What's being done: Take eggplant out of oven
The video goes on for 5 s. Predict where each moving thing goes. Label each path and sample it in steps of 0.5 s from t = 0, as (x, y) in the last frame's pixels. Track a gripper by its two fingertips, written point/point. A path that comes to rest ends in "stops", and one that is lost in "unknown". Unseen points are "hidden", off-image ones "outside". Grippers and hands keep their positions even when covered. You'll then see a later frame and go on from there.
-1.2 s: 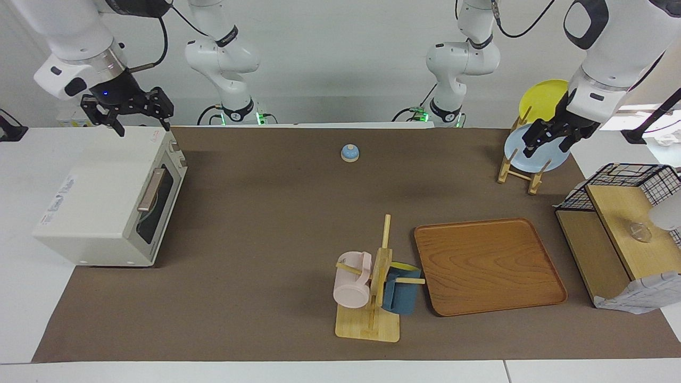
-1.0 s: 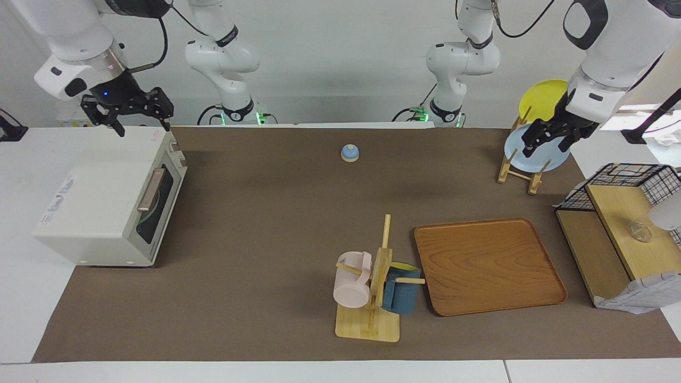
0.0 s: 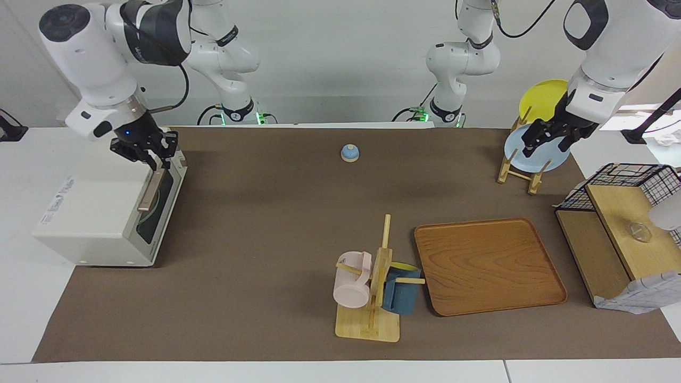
toaster oven door: (156, 203) (156, 203) (157, 203) (180, 210) (190, 217) stops
pale green plate: hidden hidden hidden (147, 204) (152, 205) (155, 205) (157, 206) (160, 210) (201, 210) (288, 207) (334, 215)
dark eggplant: hidden hidden hidden (155, 198) (163, 199) (168, 199) (167, 201) (165, 207) (196, 209) (283, 205) (334, 212)
robot's right gripper: (154, 168)/(168, 166) (152, 187)/(152, 187) (150, 191)/(151, 191) (197, 209)/(197, 209) (221, 231)/(221, 231) (229, 223)/(246, 222) (182, 202)/(204, 203) (182, 207)/(195, 207) (224, 202)/(225, 202) (334, 203)/(335, 203) (364, 210)/(373, 210)

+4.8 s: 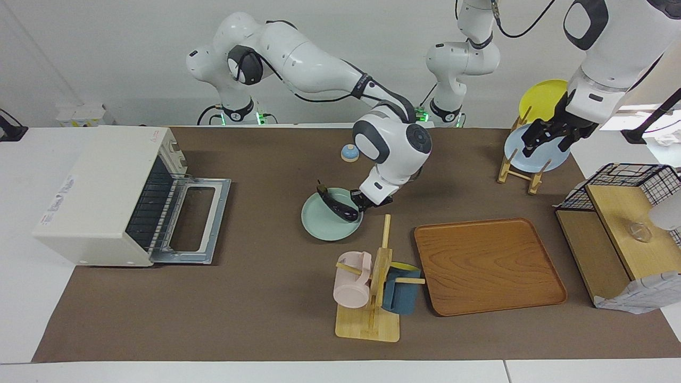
toaster oven door: (191, 220) (191, 220) (191, 220) (191, 220) (179, 211) (162, 204) stops
dark eggplant: (337, 205) (332, 215) (329, 216) (328, 217) (328, 217) (329, 217) (332, 216) (391, 219) (474, 249) (488, 257) (488, 257)
robot's left gripper: (528, 154)/(561, 148) (527, 153)/(559, 146) (446, 187)/(474, 179) (332, 210)/(359, 204) (320, 225)/(340, 221) (322, 226)/(340, 222) (327, 226)/(338, 223) (376, 225)/(387, 221) (480, 258)/(492, 258) (486, 254)/(516, 254) (529, 167)/(563, 162)
robot's right gripper: (361, 211)/(362, 211) (364, 207)/(379, 208) (258, 226)/(262, 226) (226, 227)/(227, 227) (211, 212)/(212, 212) (157, 189)/(161, 189) (127, 147)/(163, 142) (117, 139)/(159, 134) (127, 134)/(170, 129) (122, 132)/(166, 127) (120, 131)/(163, 127)

